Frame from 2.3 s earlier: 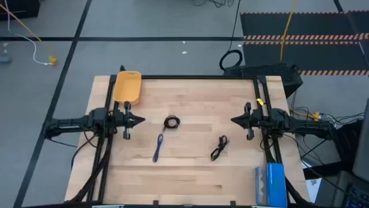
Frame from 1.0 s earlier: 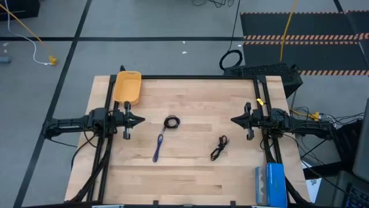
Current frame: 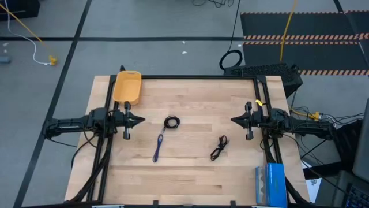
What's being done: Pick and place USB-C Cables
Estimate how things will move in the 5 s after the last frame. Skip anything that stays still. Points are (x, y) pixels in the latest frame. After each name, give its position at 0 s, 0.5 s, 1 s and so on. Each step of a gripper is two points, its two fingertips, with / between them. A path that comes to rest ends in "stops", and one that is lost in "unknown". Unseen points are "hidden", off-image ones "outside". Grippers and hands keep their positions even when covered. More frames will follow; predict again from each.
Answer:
robot's left gripper: (145, 120)/(145, 120) (145, 120)/(145, 120) (145, 120)/(145, 120) (145, 120)/(145, 120) (145, 120)/(145, 120) (145, 120)/(145, 120) (144, 118)/(144, 119) (139, 113)/(139, 114) (135, 101)/(135, 102) (141, 99)/(141, 100) (156, 111)/(156, 112)
robot's right gripper: (230, 121)/(230, 121) (230, 121)/(230, 121) (232, 119)/(232, 119) (242, 110)/(242, 110) (237, 102)/(237, 102) (230, 99)/(230, 99) (230, 100)/(230, 100) (229, 100)/(229, 100) (226, 101)/(226, 101) (219, 104)/(219, 104) (216, 108)/(216, 108)

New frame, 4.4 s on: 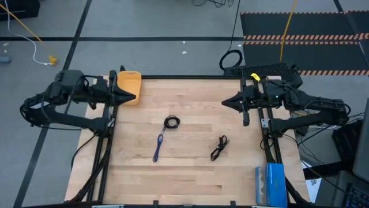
robot's left gripper: (138, 97)/(138, 98) (153, 108)/(153, 109) (165, 119)/(164, 120) stops
robot's right gripper: (221, 103)/(221, 103) (216, 106)/(216, 106) (215, 113)/(215, 113) (217, 111)/(217, 111) (217, 113)/(217, 113) (224, 123)/(224, 123) (224, 132)/(224, 130) (225, 139)/(224, 135) (223, 141)/(222, 135) (223, 138)/(222, 136) (223, 137)/(222, 137)

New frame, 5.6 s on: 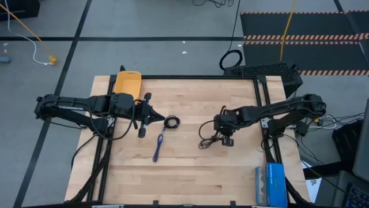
black bundled cable: (211, 140) (208, 122) (206, 112) (209, 112) (216, 116) (217, 118) (211, 117) (206, 116) stops
robot's left gripper: (165, 118)/(165, 119) (166, 116)/(166, 117) (175, 113)/(175, 114) (180, 108)/(180, 109) (182, 109)/(182, 110) (183, 111)/(183, 113) (189, 110)/(188, 122) (204, 113)/(204, 126) (204, 115)/(204, 123) (204, 118)/(204, 120) (201, 118)/(201, 119)
robot's right gripper: (221, 132)/(221, 132) (221, 117)/(221, 117) (218, 106)/(218, 106) (220, 103)/(220, 103) (227, 108)/(227, 108) (225, 109)/(225, 109) (220, 108)/(220, 108) (217, 107)/(217, 107) (217, 108)/(217, 107) (217, 107)/(217, 107) (216, 112)/(218, 108)

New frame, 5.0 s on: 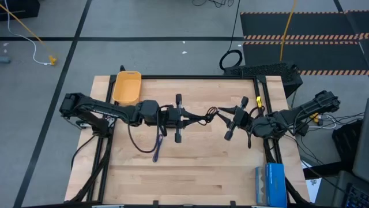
black bundled cable: (206, 117) (182, 116) (157, 114) (140, 115) (134, 118) (129, 116) (128, 96) (124, 83) (125, 81) (127, 83) (130, 84)
robot's left gripper: (201, 118)/(201, 119) (180, 114)/(180, 115) (156, 110)/(156, 110) (145, 108)/(145, 109) (137, 117)/(137, 118) (136, 114)/(137, 114) (135, 92)/(135, 93) (126, 75)/(127, 76) (128, 75)/(129, 76) (130, 81)/(131, 81) (129, 79)/(131, 80)
robot's right gripper: (216, 112)/(218, 108) (218, 118)/(221, 111) (219, 122)/(220, 115) stops

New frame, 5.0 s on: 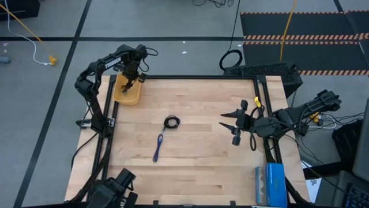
robot's left gripper: (129, 79)/(131, 80) (125, 77)/(129, 79) (132, 73)/(136, 76) (147, 101)/(148, 106) (145, 115)/(146, 122) (153, 120)/(153, 127) (157, 120)/(157, 128) (159, 117)/(159, 124) (161, 119)/(162, 126) (160, 127)/(160, 134) (147, 128)/(149, 134)
robot's right gripper: (219, 122)/(221, 115) (219, 122)/(221, 116) (219, 122)/(221, 115) (219, 122)/(221, 115) (219, 122)/(221, 116) (219, 122)/(221, 116) (222, 117)/(223, 115) (223, 117)/(223, 117) (223, 118)/(223, 118) (223, 123)/(223, 123) (223, 123)/(223, 123)

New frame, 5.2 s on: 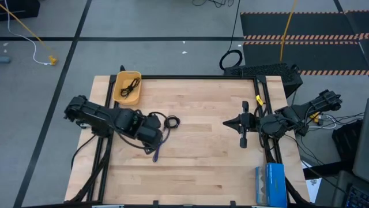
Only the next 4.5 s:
blue bundled cable: (158, 148) (158, 148) (158, 148) (158, 148) (158, 148) (158, 148) (156, 147) (153, 144) (143, 139) (136, 122)
robot's left gripper: (149, 130)/(152, 136) (154, 134)/(157, 139) (156, 140)/(160, 144) (156, 148)/(160, 150) (155, 147)/(160, 149) (156, 147)/(160, 149) (158, 147)/(158, 148) (154, 145)/(154, 146) (143, 139)/(143, 140) (136, 123)/(137, 124)

